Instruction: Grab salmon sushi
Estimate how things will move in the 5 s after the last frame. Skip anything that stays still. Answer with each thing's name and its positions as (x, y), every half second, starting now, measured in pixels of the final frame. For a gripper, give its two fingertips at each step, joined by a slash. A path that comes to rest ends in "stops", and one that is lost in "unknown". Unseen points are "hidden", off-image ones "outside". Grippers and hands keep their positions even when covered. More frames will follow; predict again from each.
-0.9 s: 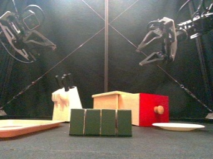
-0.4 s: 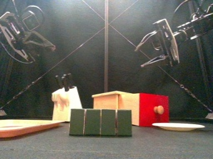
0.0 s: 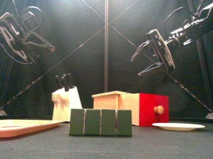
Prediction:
robot's left gripper: (49, 48)/(47, 43) (48, 51)/(46, 47) (47, 51)/(45, 47) (47, 51)/(44, 47) (47, 51)/(44, 47) (46, 52)/(44, 47) (47, 52)/(44, 47) (46, 52)/(44, 47) (46, 53)/(44, 48) stops
robot's right gripper: (134, 58)/(142, 73) (132, 63)/(141, 76) (134, 68)/(143, 79) (137, 70)/(146, 79) (143, 72)/(152, 80) (144, 70)/(156, 78) (147, 72)/(163, 81) (146, 82)/(163, 89) (144, 89)/(161, 95) (141, 93)/(159, 97) (138, 90)/(155, 94)

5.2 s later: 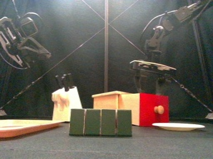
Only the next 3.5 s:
robot's right gripper: (141, 93)/(159, 96) (133, 93)/(150, 96) (134, 93)/(152, 95) (137, 93)/(154, 95) (136, 97)/(154, 99) (136, 99)/(153, 101) (138, 99)/(151, 101) (138, 86)/(150, 88)

